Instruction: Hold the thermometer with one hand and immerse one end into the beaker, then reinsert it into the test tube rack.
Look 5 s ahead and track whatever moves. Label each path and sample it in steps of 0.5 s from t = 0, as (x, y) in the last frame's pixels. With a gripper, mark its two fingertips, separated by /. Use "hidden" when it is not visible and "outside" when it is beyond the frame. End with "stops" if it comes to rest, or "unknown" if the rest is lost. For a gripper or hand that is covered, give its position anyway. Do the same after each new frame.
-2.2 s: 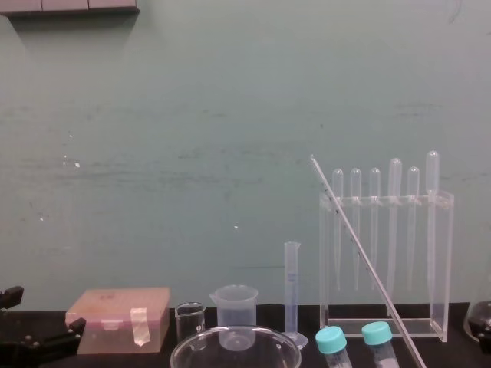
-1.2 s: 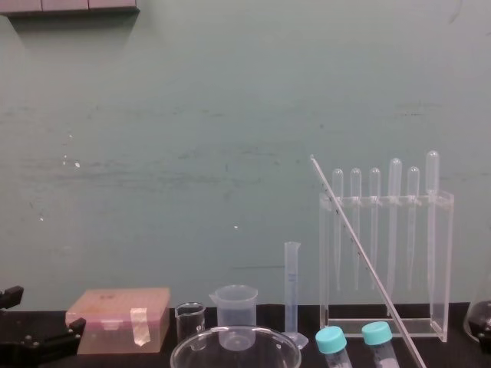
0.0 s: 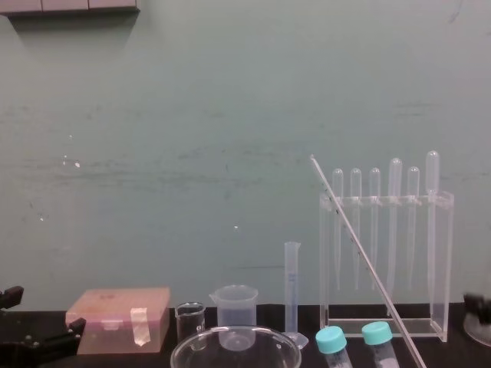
glass thermometer with red bulb: (381, 287) (381, 287) (381, 287) (381, 287) (381, 287) (381, 287) (385, 275) (405, 242) (411, 146) (330, 78) (218, 145)
right gripper: (483, 314)/(469, 302) (409, 234)/(446, 222) (335, 233)/(370, 220) (307, 241)/(343, 225) (311, 239)/(340, 227) (321, 235)/(332, 229) (334, 213)/(340, 209) (365, 165)/(371, 163) (401, 119)/(407, 117) outside (187, 38)/(193, 37)

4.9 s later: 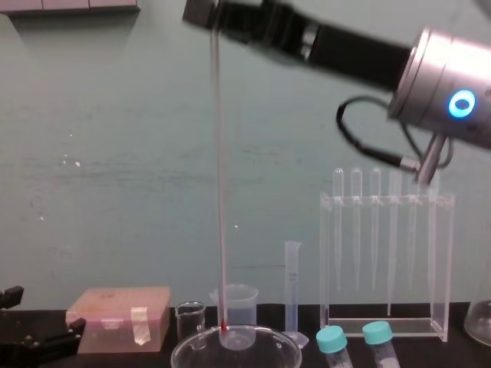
glass thermometer with red bulb: (219, 123) (214, 232) (219, 254) (218, 258) stops
right gripper: (189, 10)/(196, 9) (178, 150)/(184, 148) (184, 176)/(190, 173) (185, 181)/(190, 177) (186, 185)/(191, 182) stops

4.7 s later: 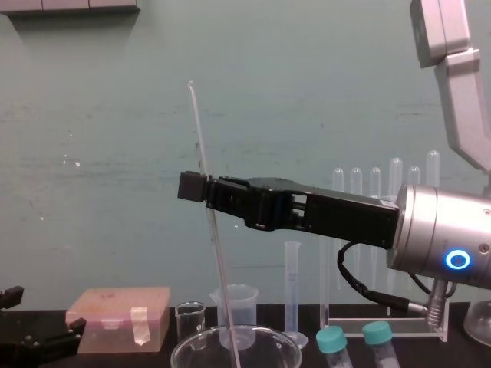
glass thermometer with red bulb: (219, 260) (220, 260) (221, 261) (222, 261) (221, 261) (222, 244) (261, 105) (362, 74) (430, 156) (429, 206) (416, 254)
right gripper: (183, 186)/(189, 182) (184, 186)/(190, 182) (185, 186)/(191, 182) (186, 186)/(191, 182) (185, 186)/(190, 183) (187, 166)/(193, 163) outside (392, 18)/(399, 18) (404, 69)/(411, 69) (401, 123)/(407, 122) (384, 185)/(390, 182)

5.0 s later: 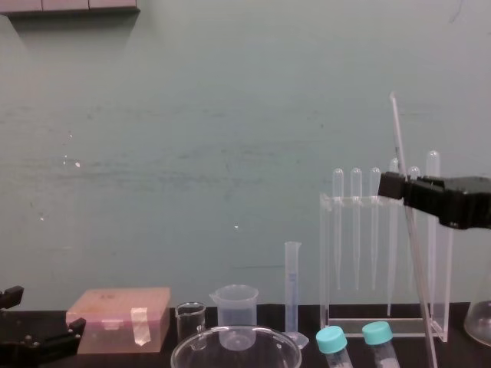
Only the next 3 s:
glass thermometer with red bulb: (416, 254) (415, 260) (415, 267) (384, 287) stops
right gripper: (384, 185)/(390, 182) (377, 193)/(387, 188) (371, 201)/(384, 194) (361, 203)/(391, 192) (375, 161)/(414, 153) (430, 230)/(441, 221) (473, 284)/(463, 276)

